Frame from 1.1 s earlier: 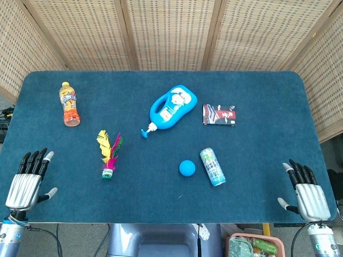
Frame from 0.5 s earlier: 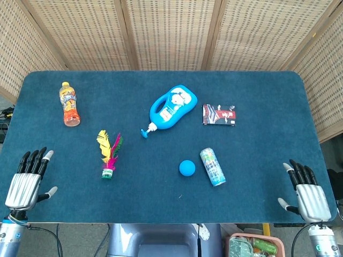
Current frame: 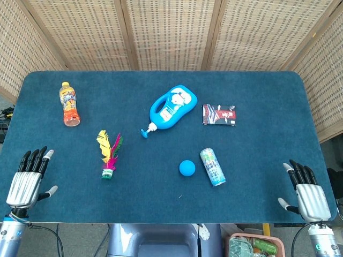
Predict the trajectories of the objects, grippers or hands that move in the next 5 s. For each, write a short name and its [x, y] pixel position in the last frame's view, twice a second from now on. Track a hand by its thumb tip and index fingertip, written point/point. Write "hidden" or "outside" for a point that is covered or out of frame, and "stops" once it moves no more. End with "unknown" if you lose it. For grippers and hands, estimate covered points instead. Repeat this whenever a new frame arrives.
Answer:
feathered shuttlecock: [109, 154] [109, 154] [109, 154] [109, 154] [109, 154] [109, 154] [111, 155] [109, 154] [103, 150] [100, 149] [102, 151]
left robot hand: [56, 187]/[53, 151] [63, 171]/[63, 144] [76, 148]/[81, 126] [92, 142]/[100, 123] [96, 145]/[106, 127] [103, 145]/[112, 130] [109, 142]/[115, 134] [108, 139]/[111, 135] [101, 134]/[104, 130] [98, 135]/[102, 131] [99, 143]/[102, 139]
right robot hand: [279, 199]/[285, 164] [280, 199]/[285, 164] [281, 198]/[287, 163] [284, 196]/[290, 162] [286, 195]/[292, 161] [287, 195]/[293, 161] [286, 196]/[293, 161] [285, 196]/[291, 162] [284, 196]/[290, 162] stops

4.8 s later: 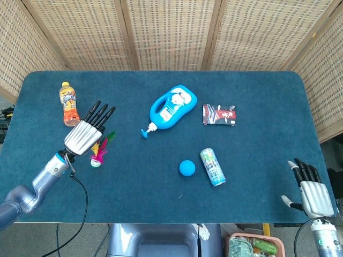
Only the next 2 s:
feathered shuttlecock: [100, 149] [106, 154] [104, 157] [102, 159] [100, 159]
left robot hand: [98, 139]/[102, 134] [100, 148]/[103, 145] [94, 149]/[97, 144] [81, 145]/[91, 130] [67, 139]/[86, 110]

